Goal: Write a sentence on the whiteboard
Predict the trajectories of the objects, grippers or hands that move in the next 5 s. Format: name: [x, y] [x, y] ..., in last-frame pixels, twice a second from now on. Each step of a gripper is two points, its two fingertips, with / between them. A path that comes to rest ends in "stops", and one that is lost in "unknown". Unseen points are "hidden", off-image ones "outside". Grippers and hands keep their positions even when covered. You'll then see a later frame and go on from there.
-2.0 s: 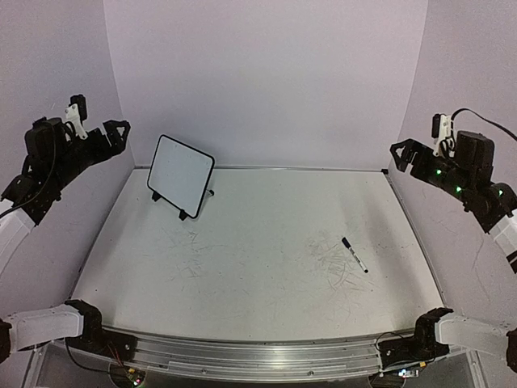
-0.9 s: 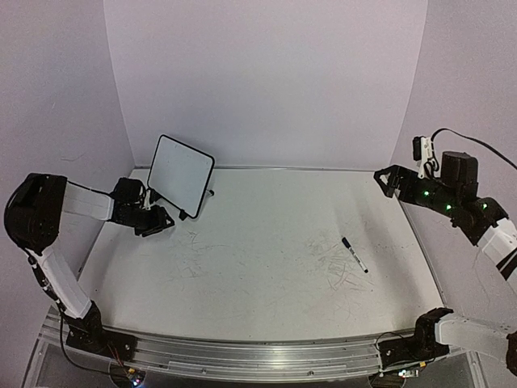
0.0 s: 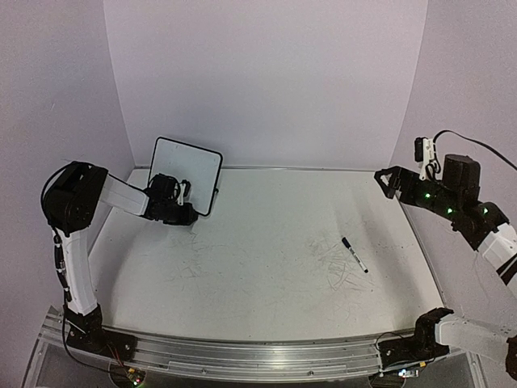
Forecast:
black-framed whiteboard on stand: [185, 176] [201, 185] [221, 193] [238, 199] [244, 204] [253, 214] [263, 223] [277, 236] stops
white marker pen: [355, 255] [355, 255] [355, 255] [355, 255] [355, 255] hidden hidden hidden [355, 255] [359, 243] [365, 224]
black marker cap: [346, 242] [346, 242] hidden hidden [346, 242] [346, 242] [346, 242] [346, 242] [346, 242] [351, 228] [360, 206]
left gripper: [196, 217]/[194, 214] [221, 229]/[219, 225] [236, 233]/[233, 228] [243, 231]/[240, 226] [219, 210]/[217, 206] [216, 209]/[214, 205] [213, 208]/[212, 204] [222, 205]/[220, 201] [228, 195]/[226, 192] [236, 194]/[234, 190] [247, 195]/[244, 191]
right gripper: [374, 175]/[378, 172] [365, 190]/[369, 186] [320, 217]/[323, 213] [269, 243]/[271, 237] [252, 257]/[254, 248] [272, 264]/[272, 254] [291, 271]/[290, 261] [309, 281]/[307, 272] [352, 251]/[353, 243] [364, 232]/[366, 225] [364, 216]/[367, 212]

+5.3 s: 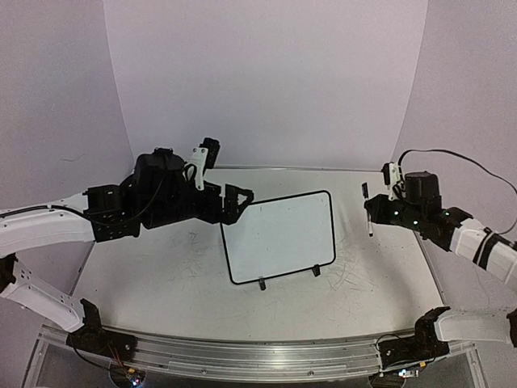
white marker pen: [368, 212] [327, 237] [307, 249] [300, 242] [301, 242] [307, 245] [307, 245] [305, 246] [299, 252] [286, 262] [285, 263]
black marker cap: [365, 191] [316, 217] [291, 229] [284, 223] hidden hidden hidden hidden [181, 246] stops
left gripper: [254, 196]/[250, 192] [285, 221]/[285, 216] [296, 230]/[297, 225] [286, 222]/[287, 218] [222, 194]/[222, 190] [183, 214]/[182, 210] [185, 247]/[184, 244] [193, 228]/[191, 225] [221, 201]/[219, 196] [277, 254]/[279, 248] [278, 259]/[280, 254]
right gripper: [364, 206]/[367, 203] [320, 230]/[323, 226] [299, 241]/[301, 237] [291, 236]/[294, 232] [294, 236]/[296, 232] [300, 240]/[302, 236] [301, 241]/[303, 237] [298, 242]/[301, 238] [293, 248]/[296, 244] [281, 260]/[284, 255] [279, 260]/[282, 256]

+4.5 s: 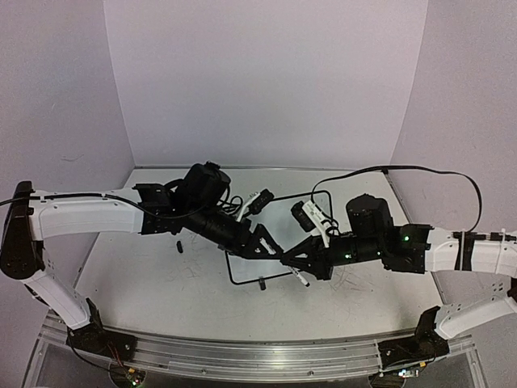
white marker pen: [285, 263] [285, 263] [285, 259] [280, 203] [280, 184] [280, 184] [280, 184] [280, 184] [280, 185] [292, 195] [308, 204]
left gripper: [281, 257]/[283, 251] [278, 259]/[279, 255] [282, 249]/[283, 245] [272, 195]/[271, 191] [270, 177]/[269, 173] [270, 177]/[269, 173] [269, 177]/[268, 173] [268, 176]/[267, 172] [265, 175]/[264, 171] [244, 174]/[242, 169] [224, 173]/[221, 169]
right gripper: [280, 260]/[284, 256] [279, 260]/[282, 256] [280, 260]/[296, 238] [291, 221]/[298, 209] [286, 191]/[294, 183] [279, 185]/[285, 180] [276, 186]/[280, 181] [272, 187]/[276, 183] [273, 188]/[276, 184] [285, 196]/[288, 193] [300, 205]/[303, 202]

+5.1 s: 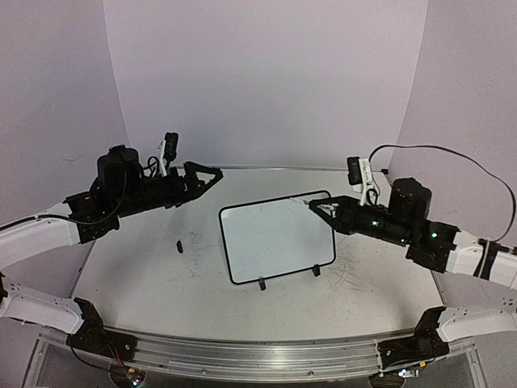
white marker pen: [317, 205] [357, 213] [303, 231] [283, 230] [277, 226] [255, 229] [248, 228] stops
left gripper: [223, 175]/[220, 171] [207, 200]/[204, 197] [203, 214]/[200, 210] [210, 220]/[207, 216] [217, 221]/[215, 217] [222, 221]/[222, 218] stops
right gripper: [309, 205]/[311, 202] [349, 212]/[351, 209] [293, 230]/[296, 227] [273, 230]/[276, 226] [267, 226]/[270, 222] [244, 227]/[248, 224] [237, 227]/[240, 223] stops

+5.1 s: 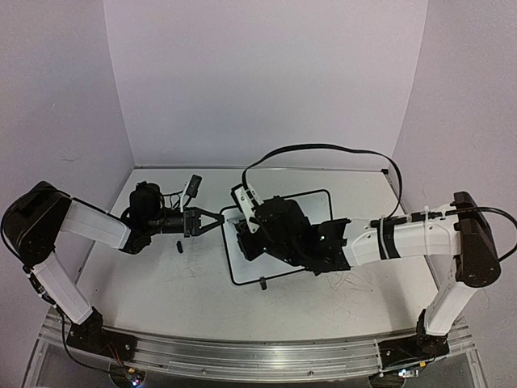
white marker pen: [244, 229] [245, 229] [245, 236] [246, 240] [245, 237] [243, 230] [241, 228] [242, 229] [247, 233] [247, 240] [243, 246]
right gripper: [234, 226]/[238, 223] [235, 226]/[238, 223] [236, 233]/[239, 230] [236, 238]/[239, 234] [235, 234]/[238, 231] [233, 227]/[236, 223] [231, 224]/[234, 221] [233, 225]/[237, 221] [239, 229]/[242, 225] [239, 236]/[243, 233] [235, 242]/[238, 239]

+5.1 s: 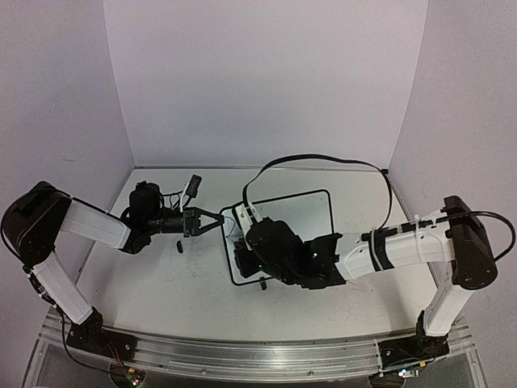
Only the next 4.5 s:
white marker pen: [242, 247] [254, 235] [254, 236] [253, 237] [253, 240] [254, 242] [255, 239] [259, 237] [267, 238] [265, 239]
right gripper: [233, 244]/[237, 241] [245, 231]/[248, 228] [244, 232]/[248, 229] [244, 232]/[247, 229] [244, 236]/[248, 232] [245, 238]/[248, 235] [246, 235]/[249, 232] [250, 234]/[253, 230] [258, 234]/[261, 230] [255, 236]/[258, 232]

